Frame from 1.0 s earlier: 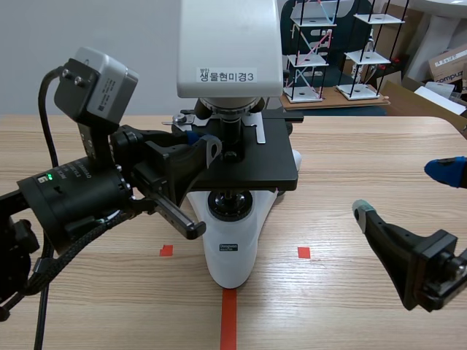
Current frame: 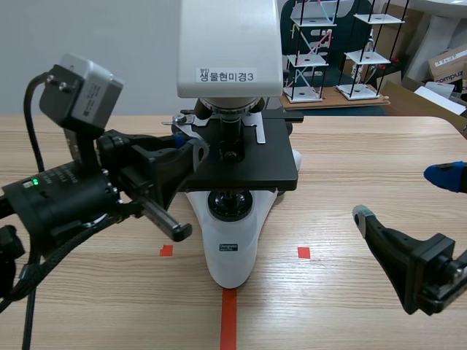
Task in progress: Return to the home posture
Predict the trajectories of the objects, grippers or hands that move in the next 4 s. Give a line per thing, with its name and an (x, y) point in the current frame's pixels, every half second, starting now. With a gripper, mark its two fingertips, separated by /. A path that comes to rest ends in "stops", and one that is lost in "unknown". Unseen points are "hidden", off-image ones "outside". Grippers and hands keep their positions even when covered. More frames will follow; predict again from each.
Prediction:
robot's left gripper: (203, 151)/(203, 151) (118, 191)/(118, 191) outside/(42, 271) outside/(37, 272) stops

